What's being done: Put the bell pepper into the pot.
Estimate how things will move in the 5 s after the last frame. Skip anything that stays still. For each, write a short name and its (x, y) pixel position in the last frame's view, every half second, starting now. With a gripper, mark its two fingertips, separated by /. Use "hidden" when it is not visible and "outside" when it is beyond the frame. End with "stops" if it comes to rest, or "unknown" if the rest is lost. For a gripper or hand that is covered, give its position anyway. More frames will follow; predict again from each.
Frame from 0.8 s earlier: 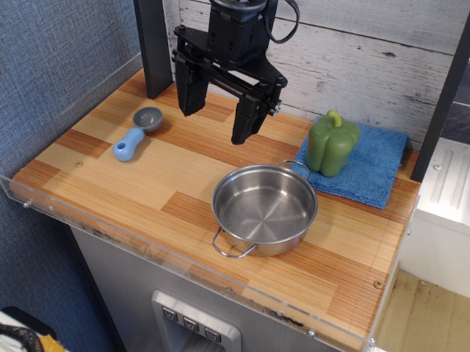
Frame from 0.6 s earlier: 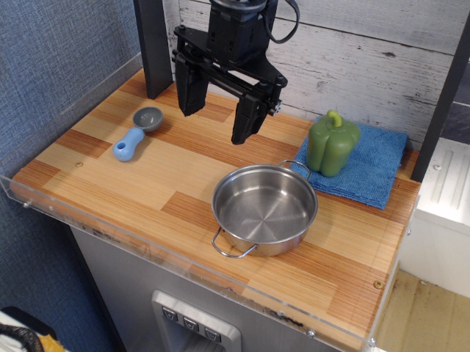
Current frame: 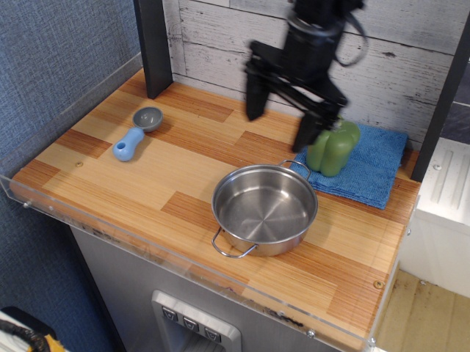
green bell pepper: (332, 144) (332, 144) (328, 143) (326, 141) (326, 138) (313, 115) (268, 139) (247, 169) (254, 191) (260, 199) (258, 201)
black robot gripper: (253, 119)/(298, 151) (295, 131)/(344, 155) (293, 136)/(342, 157) (289, 143)/(335, 162) (289, 146)/(334, 166) (273, 126)/(324, 147) (225, 150)/(277, 176) (205, 177)/(254, 206) (214, 196)/(260, 225) (223, 197)/(269, 228) (225, 188)/(274, 222)

